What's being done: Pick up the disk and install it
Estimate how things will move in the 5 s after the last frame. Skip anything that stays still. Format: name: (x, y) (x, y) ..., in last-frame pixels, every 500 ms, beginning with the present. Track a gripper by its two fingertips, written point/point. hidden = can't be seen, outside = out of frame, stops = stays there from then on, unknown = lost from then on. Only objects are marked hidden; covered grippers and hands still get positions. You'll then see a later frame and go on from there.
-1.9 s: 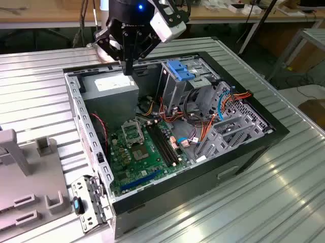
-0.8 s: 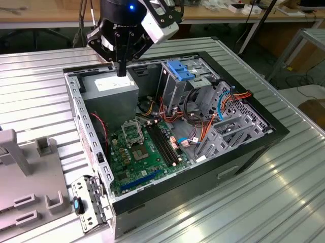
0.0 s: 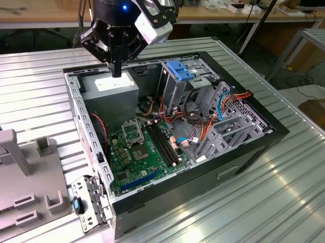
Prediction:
gripper: (118, 75)/(118, 75) (116, 75)/(116, 75) (112, 76)/(111, 76) (108, 77)/(108, 77) (105, 78)/(104, 78) (100, 78)/(100, 78) (97, 79)/(97, 79) (94, 80)/(93, 80) (90, 80)/(90, 80) (86, 81)/(85, 81) (82, 82)/(82, 82)

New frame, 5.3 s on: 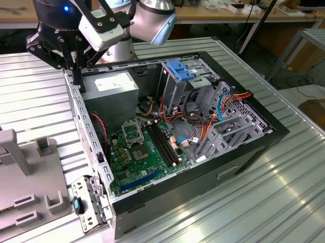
gripper: (80, 82)/(80, 82) (76, 83)/(75, 83) (72, 84)/(72, 84) (68, 85)/(68, 85) (64, 85)/(64, 85) (60, 86)/(60, 86) (55, 87)/(54, 87) (50, 88)/(50, 88) (47, 89)/(46, 89) (42, 90)/(42, 90) (38, 91)/(38, 91)

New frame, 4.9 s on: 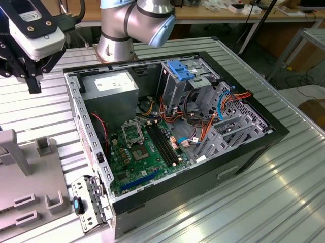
gripper: (39, 91)/(39, 91) (34, 92)/(34, 92) (30, 92)/(30, 92) (25, 94)/(24, 94) (21, 94)/(21, 94) (16, 95)/(16, 95) (10, 97)/(10, 97) (6, 98)/(5, 98) (2, 98)/(1, 98) outside outside

